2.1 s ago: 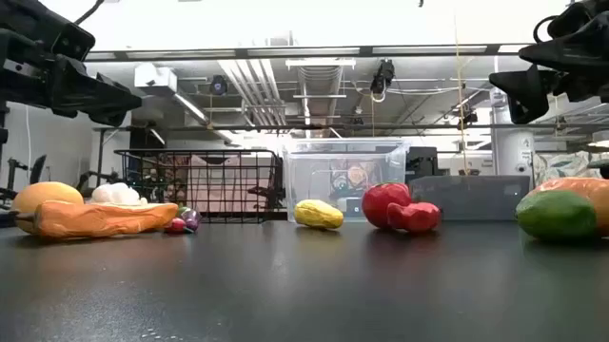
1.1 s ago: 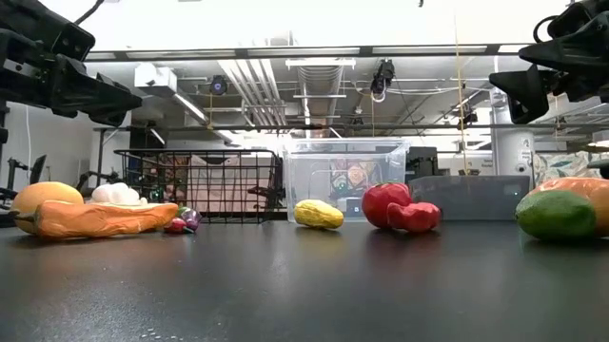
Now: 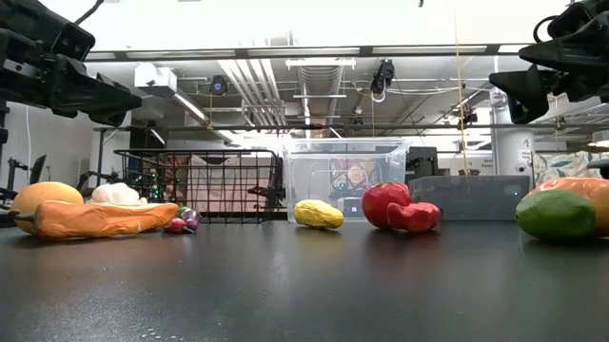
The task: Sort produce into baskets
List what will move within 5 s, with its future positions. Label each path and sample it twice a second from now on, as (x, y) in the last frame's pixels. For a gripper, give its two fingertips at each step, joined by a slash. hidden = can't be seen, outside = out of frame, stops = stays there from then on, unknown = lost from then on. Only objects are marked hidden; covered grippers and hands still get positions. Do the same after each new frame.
orange carrot: (101, 219) (101, 219) (101, 219) (101, 219) (101, 219) (101, 219) (101, 219) (101, 219) (101, 219) (111, 210) (138, 185)
left gripper: (142, 102)/(130, 92) (142, 102)/(130, 92) (141, 69)/(132, 56) (147, 26)/(141, 10) (165, 43)/(158, 30) (181, 59)/(178, 45) (152, 88)/(157, 73) (131, 144)/(141, 135) (128, 190)/(130, 182) (145, 207)/(132, 196) (168, 189)/(159, 178)
right gripper: (489, 77)/(519, 52) (489, 77)/(519, 52) (488, 66)/(518, 38) (480, 47)/(505, 13) (457, 40)/(471, 7) (424, 38)/(429, 10) (410, 39)/(412, 13) (410, 50)/(412, 25) (412, 56)/(413, 31) stops

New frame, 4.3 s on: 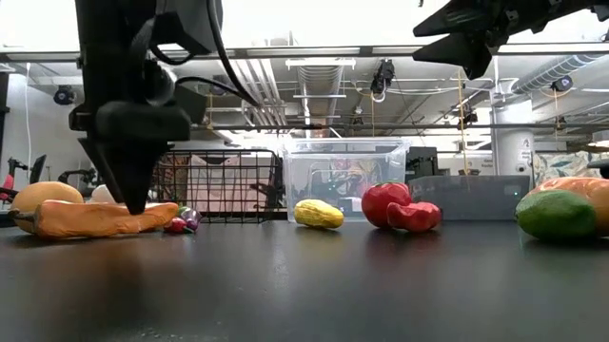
orange carrot: (101, 219) (127, 195) (154, 170) (182, 143) (215, 110) (237, 91) (211, 132) (198, 178) (199, 210) stops
left gripper: (136, 215)/(121, 203) (159, 196)/(148, 185) (182, 177)/(176, 167) (205, 154)/(203, 144) (234, 113)/(229, 105) (250, 89)/(245, 82) (221, 134)/(218, 128) (204, 162)/(201, 155) (210, 146)/(206, 139) (214, 100)/(211, 92) (200, 48)/(205, 33)
right gripper: (412, 56)/(413, 31) (412, 56)/(413, 31) (412, 55)/(413, 31) (412, 55)/(412, 32) (410, 56)/(407, 35) (408, 58)/(402, 39) (404, 65)/(397, 48) (402, 70)/(394, 53) (398, 66)/(390, 48) (380, 70)/(368, 54) (350, 97)/(332, 90)

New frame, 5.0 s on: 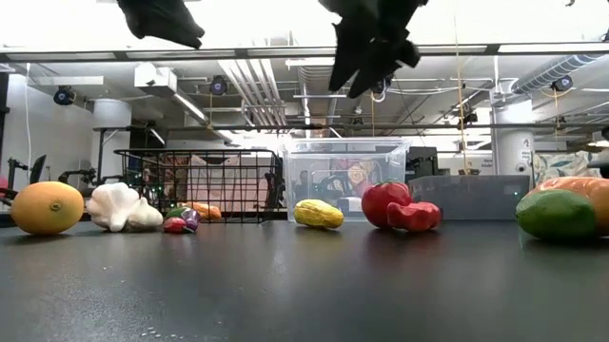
yellow corn cob: (318, 214) (318, 214) (318, 214) (317, 214) (311, 195) (297, 118) (309, 95) (279, 104) (249, 114) (236, 120) (237, 174)
left gripper: (200, 48)/(205, 33) (193, 62)/(199, 50) (186, 77)/(194, 66) (181, 89)/(191, 80) (181, 91)/(192, 81) (182, 92)/(193, 84) (182, 88)/(193, 80) (181, 69)/(193, 61) (181, 50)/(193, 43) (183, 46)/(195, 38) (185, 50)/(197, 43)
right gripper: (350, 97)/(332, 90) (345, 138)/(322, 139) (339, 180)/(312, 187) (333, 212)/(305, 226) (319, 193)/(306, 207) (305, 117)/(292, 126) (314, 94)/(306, 102) (283, 103)/(275, 111) (252, 112)/(244, 121) (238, 117)/(230, 125) (240, 108)/(233, 113)

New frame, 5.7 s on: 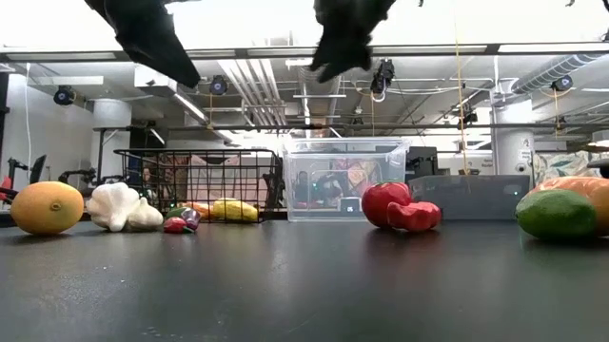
red tomato: (386, 205) (386, 205) (386, 205) (386, 205) (385, 205) (379, 198) (350, 155) (316, 106) (320, 123) (325, 139) (328, 155)
left gripper: (194, 87)/(201, 80) (200, 86)/(206, 78) (202, 85)/(208, 78) (203, 85)/(209, 77) (204, 84)/(210, 75) (205, 83)/(211, 74) (205, 83)/(212, 74) (204, 81)/(211, 72) (200, 72)/(208, 64) (196, 63)/(204, 55) (192, 58)/(201, 51)
right gripper: (319, 82)/(311, 70) (391, 132)/(375, 126) (405, 170)/(380, 165) (404, 182)/(376, 180) (404, 189)/(373, 190) (399, 188)/(366, 190) (370, 149)/(338, 144) (336, 105)/(306, 92) (338, 119)/(311, 110) (340, 132)/(316, 129) (343, 148)/(318, 148)

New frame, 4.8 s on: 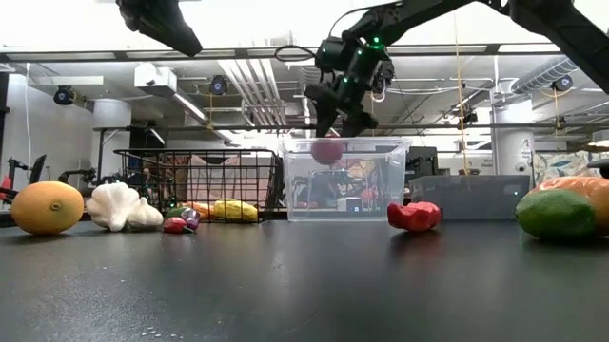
red tomato: (327, 149) (330, 164) (328, 172) (337, 176) (337, 176) (337, 176) (335, 179) (334, 183) (333, 187) (326, 201) (336, 202)
right gripper: (342, 141)/(319, 140) (344, 160)/(317, 160) (344, 168)/(317, 163) (352, 172)/(325, 169) (352, 172)/(325, 169) (352, 172)/(325, 169) (351, 175)/(324, 173) (349, 180)/(322, 178) stops

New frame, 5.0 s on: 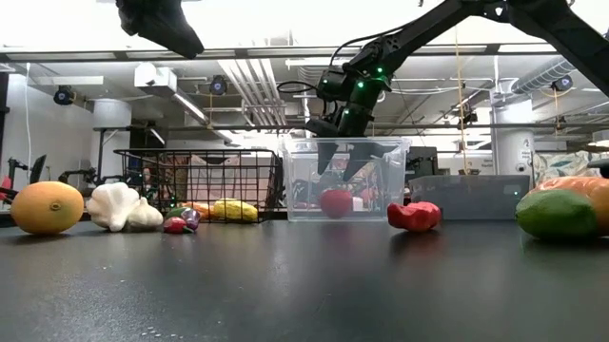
red tomato: (336, 202) (326, 201) (330, 201) (333, 201) (316, 200) (309, 200) (327, 200) (325, 201) (330, 201) (340, 200) (334, 200)
left gripper: (194, 58)/(204, 49) (195, 58)/(205, 48) (195, 58)/(205, 48) (195, 58)/(205, 48) (191, 65)/(203, 56) (188, 72)/(200, 63) (188, 72)/(200, 63) (194, 73)/(204, 63) (209, 64)/(214, 49) (213, 60)/(212, 39) (215, 60)/(216, 42)
right gripper: (344, 181)/(320, 175) (344, 181)/(320, 175) (336, 180)/(313, 172) (328, 178)/(307, 169) (318, 127)/(298, 117) (324, 98)/(322, 74) (324, 133)/(319, 136) (315, 106)/(312, 95) (310, 90)/(309, 72) (314, 92)/(312, 73) (316, 94)/(312, 71)

